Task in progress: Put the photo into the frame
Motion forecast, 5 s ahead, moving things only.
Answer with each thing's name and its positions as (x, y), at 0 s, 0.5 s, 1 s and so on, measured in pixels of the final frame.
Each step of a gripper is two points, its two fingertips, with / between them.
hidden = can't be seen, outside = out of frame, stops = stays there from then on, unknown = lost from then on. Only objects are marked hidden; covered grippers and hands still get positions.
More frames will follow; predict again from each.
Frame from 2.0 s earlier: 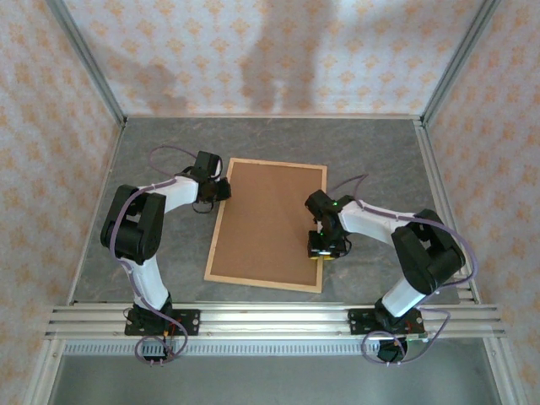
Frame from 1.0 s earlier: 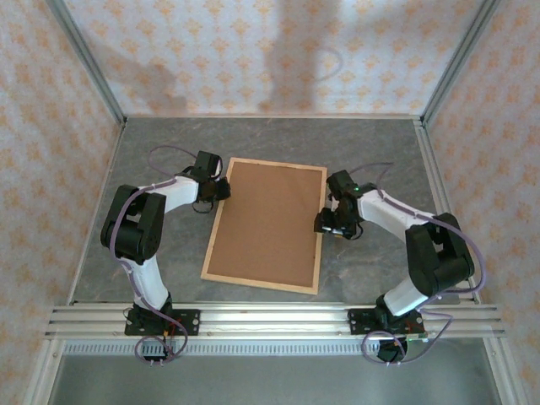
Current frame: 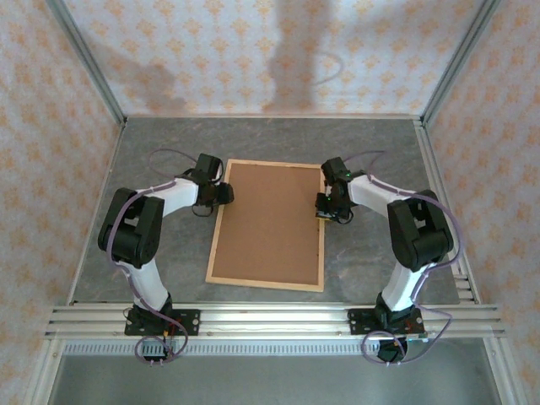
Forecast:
robot's left gripper: (219, 198)/(229, 196) (218, 181)/(226, 180) (220, 177)/(226, 177) (220, 177)/(225, 176) (221, 177)/(226, 176) (223, 177)/(229, 177) (225, 177)/(231, 177) stops

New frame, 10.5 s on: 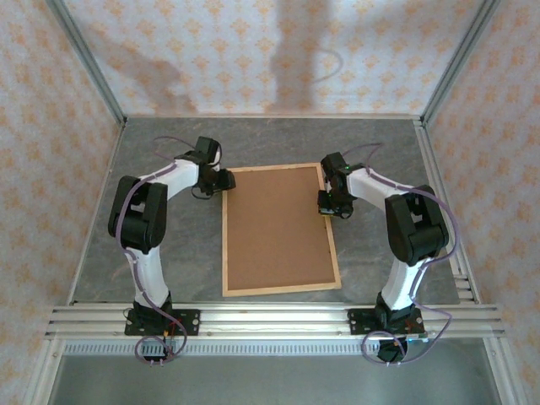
robot's left gripper: (220, 189)/(231, 186) (215, 185)/(224, 183) (220, 188)/(227, 186) (220, 190)/(227, 188) (217, 189)/(225, 187) (219, 190)/(226, 188) (223, 188)/(230, 186) (226, 188)/(232, 187) (226, 188)/(233, 187) (230, 185)/(237, 184) (232, 185)/(240, 183)

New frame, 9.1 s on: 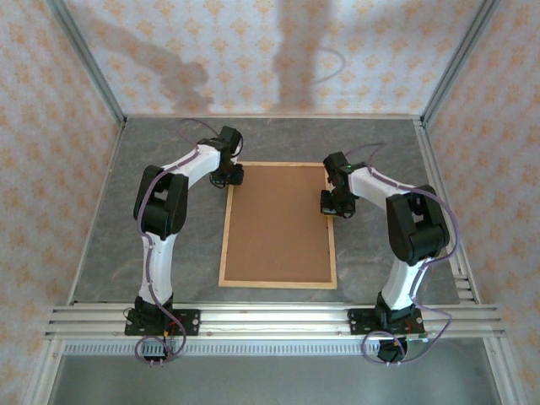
robot's left gripper: (232, 184)/(238, 184) (232, 184)/(238, 184) (231, 183)/(240, 184) (226, 188)/(241, 186) (224, 176)/(232, 175) (227, 180)/(234, 179) (229, 182)/(236, 182) (230, 183)/(236, 183) (231, 183)/(236, 183) (231, 184)/(237, 184) (230, 190)/(236, 190)

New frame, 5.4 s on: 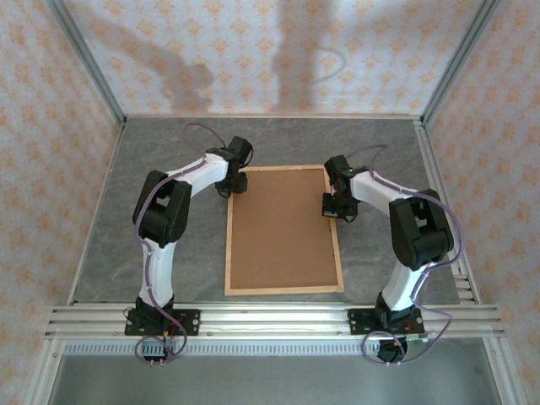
robot's left gripper: (230, 190)/(237, 191) (228, 190)/(238, 191) (221, 192)/(236, 191) (222, 188)/(229, 186) (225, 188)/(232, 186) (227, 189)/(234, 189) (227, 190)/(235, 190) (229, 192)/(237, 192) (227, 191)/(239, 190) (216, 197)/(231, 195) (219, 213)/(228, 211)

